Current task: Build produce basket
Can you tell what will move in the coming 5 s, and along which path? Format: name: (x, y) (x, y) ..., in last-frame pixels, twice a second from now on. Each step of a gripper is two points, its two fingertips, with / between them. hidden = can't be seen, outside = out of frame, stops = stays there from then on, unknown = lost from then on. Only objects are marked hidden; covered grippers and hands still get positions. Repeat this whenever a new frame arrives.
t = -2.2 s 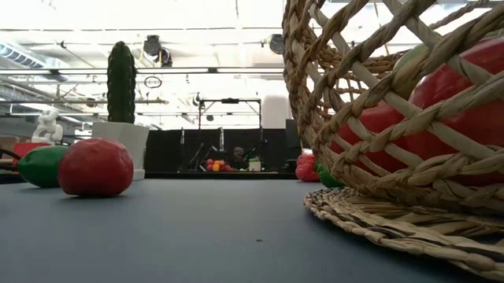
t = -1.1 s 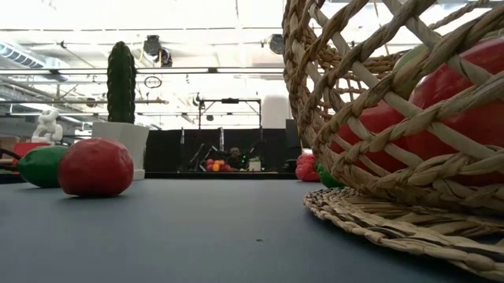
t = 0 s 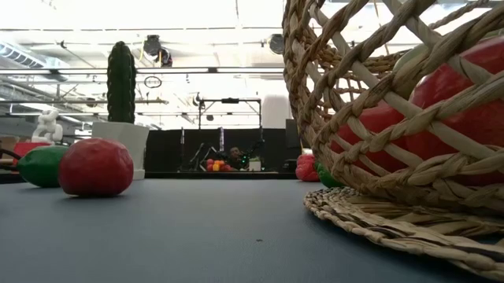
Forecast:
green pear: hidden hidden hidden hidden hidden hidden (484, 13) (492, 47) (492, 52) stops
robot's left gripper: outside outside outside outside outside outside outside outside outside outside (188, 8)/outside
robot's right gripper: outside outside outside outside outside outside/(418, 23) outside/(488, 24) outside outside outside outside

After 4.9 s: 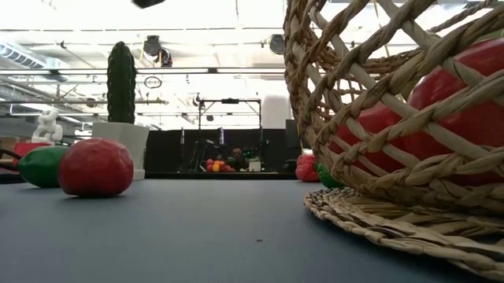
red tomato: (96, 167) (96, 167) (96, 167) (98, 168) (105, 168) (114, 168) (132, 152) (155, 125) (173, 104) hidden hidden
robot's left gripper: outside (107, 62)/(122, 39) (69, 111)/(115, 90) (68, 139)/(117, 115) (77, 169)/(127, 141) (86, 190)/(129, 169) (88, 196)/(128, 178) (101, 190)/(129, 174) (173, 121)/(196, 84) (206, 51)/(221, 13) outside

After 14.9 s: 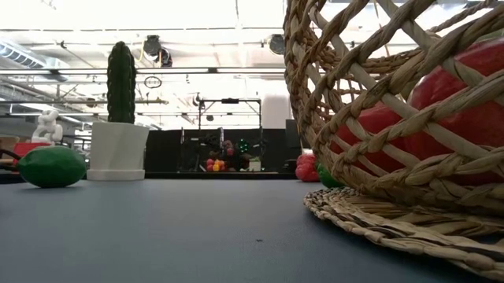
robot's left gripper: outside outside outside outside outside outside outside outside outside outside (212, 25)/(231, 2)
robot's right gripper: outside outside outside/(440, 9) outside/(460, 32) outside/(469, 32) outside outside outside outside/(353, 9) outside/(348, 27) (302, 28)/(326, 54)

